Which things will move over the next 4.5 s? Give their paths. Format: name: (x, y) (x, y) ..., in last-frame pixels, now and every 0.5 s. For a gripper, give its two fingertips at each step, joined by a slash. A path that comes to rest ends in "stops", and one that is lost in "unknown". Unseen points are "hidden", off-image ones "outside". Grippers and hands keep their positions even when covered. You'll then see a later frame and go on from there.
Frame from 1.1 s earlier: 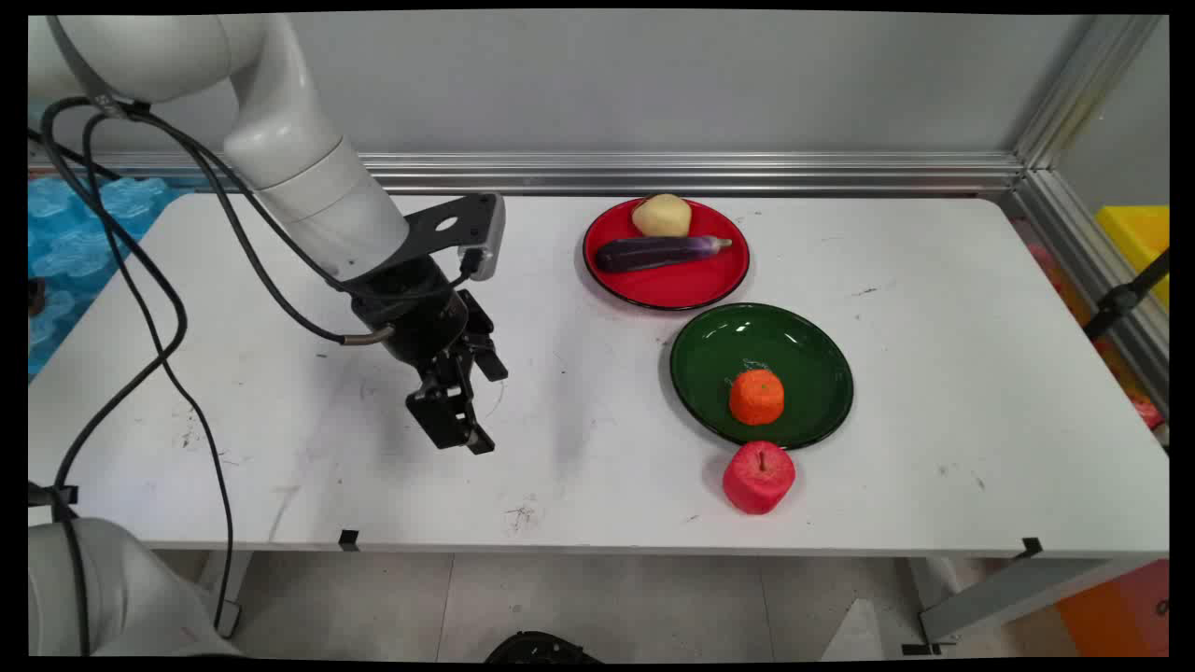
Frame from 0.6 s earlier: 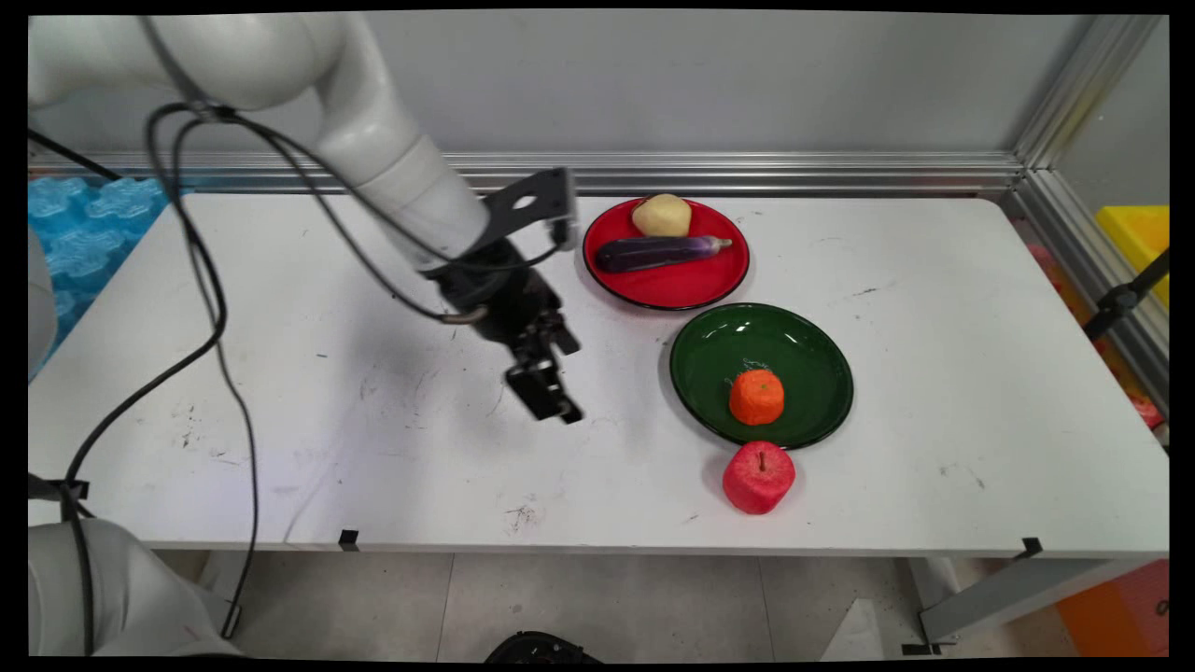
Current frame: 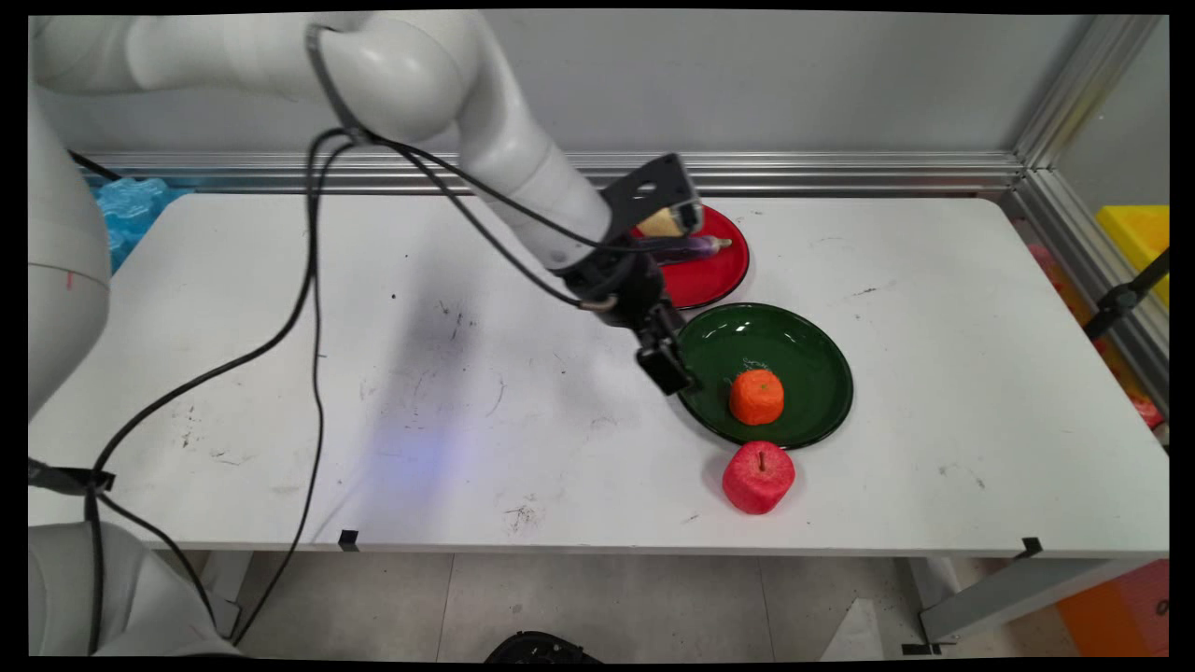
orange: (756, 396) (756, 396) (756, 396) (758, 398) (762, 392) (757, 356) (733, 315) (696, 283) (678, 277) (668, 278)
robot gripper: (693, 388)/(678, 325) (740, 390)/(723, 327) (758, 404)/(739, 340) (762, 410)/(750, 361) (767, 403)/(757, 364) (762, 366)/(754, 330) (736, 324)/(731, 291) (698, 290)/(694, 258) (682, 283)/(677, 251) (675, 285)/(667, 252)

